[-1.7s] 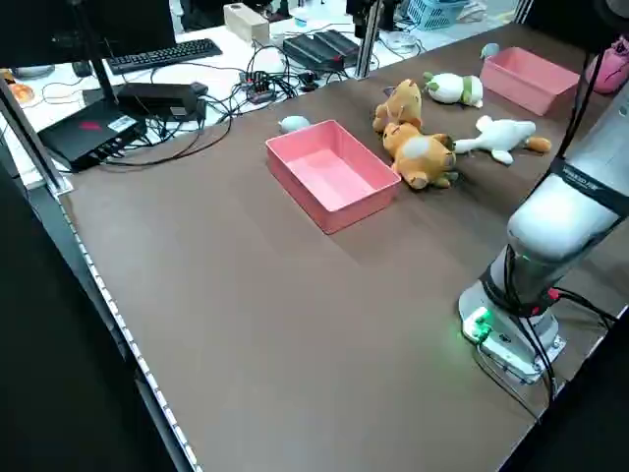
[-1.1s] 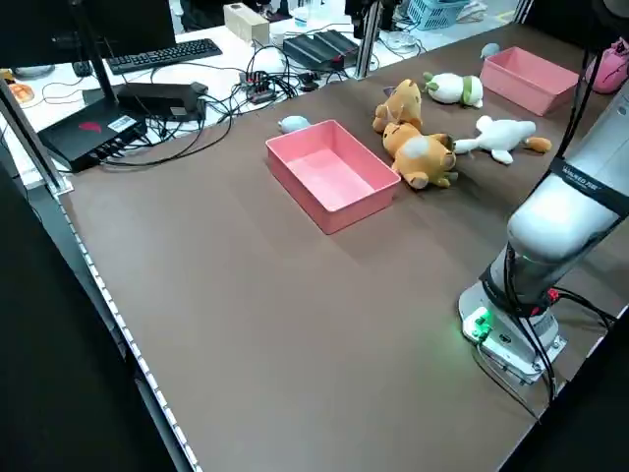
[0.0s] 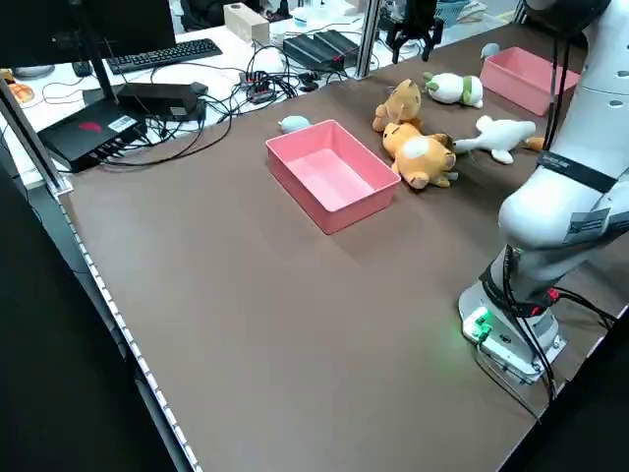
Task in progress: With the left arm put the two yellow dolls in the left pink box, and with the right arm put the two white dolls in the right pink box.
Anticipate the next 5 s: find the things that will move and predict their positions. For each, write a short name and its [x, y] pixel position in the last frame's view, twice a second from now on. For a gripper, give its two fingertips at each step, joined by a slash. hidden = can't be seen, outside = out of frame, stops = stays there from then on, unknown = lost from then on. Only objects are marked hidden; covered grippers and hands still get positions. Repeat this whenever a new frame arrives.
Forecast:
yellow plush doll with brown stripe: [399, 107] [399, 107] [399, 107] [390, 99] [379, 90] [365, 101] [347, 135] [329, 169] [326, 177] stops
white plush doll with green band: [454, 88] [454, 88] [454, 88] [454, 88] [454, 88] [455, 86] [457, 80] [459, 75] [477, 53] [488, 39] hidden
left gripper: [395, 63]/[425, 61] [394, 75]/[423, 74] [393, 88]/[422, 87] [386, 76]/[408, 75] [378, 60]/[393, 59] [364, 61]/[378, 59] [344, 80]/[364, 77] [323, 99]/[349, 95] [364, 102]/[390, 97] [394, 109]/[417, 104] [394, 124]/[414, 120]
right gripper: outside outside outside outside outside [459, 80]/[466, 75] [460, 73]/[467, 68] [462, 66]/[468, 61] [480, 44]/[487, 39] [492, 29]/[499, 26] outside

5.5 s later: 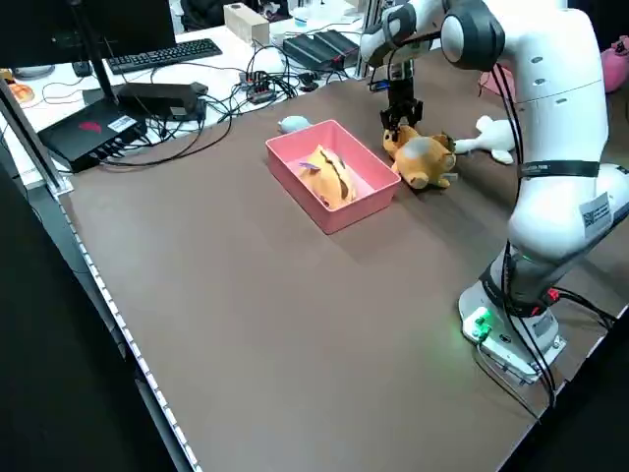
yellow plush doll with white belly: [420, 156] [414, 144] [400, 144] [384, 148] [369, 151] [363, 151] stops
white plush goose: [502, 138] [502, 138] [502, 138] [502, 138] [502, 138] [502, 138] [501, 138] [499, 139] [497, 133] [495, 128] [507, 106]
left gripper: [394, 139]/[411, 135] [391, 122]/[403, 119] [378, 123]/[388, 120] [363, 128]/[373, 124] [348, 133]/[357, 129] [334, 134]/[353, 128] [330, 107]/[354, 101] [329, 73]/[356, 68] [340, 56]/[368, 51] [352, 40]/[382, 35] [355, 36]/[385, 31]
right gripper: outside outside outside outside outside outside outside [501, 125]/[517, 139] [502, 123]/[514, 130] [503, 120]/[511, 121] [517, 99]/[523, 97]

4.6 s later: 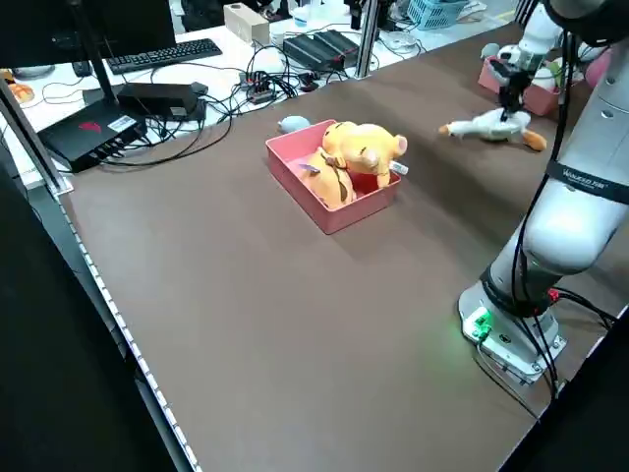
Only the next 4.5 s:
white plush goose: [494, 127] [511, 101] [527, 75] [542, 51] [536, 64] [532, 64] [528, 61] stops
right gripper: [503, 120]/[510, 119] [520, 93]/[527, 92] [537, 66]/[544, 64] [552, 42]/[558, 39] [537, 58]/[543, 53] outside outside outside outside outside

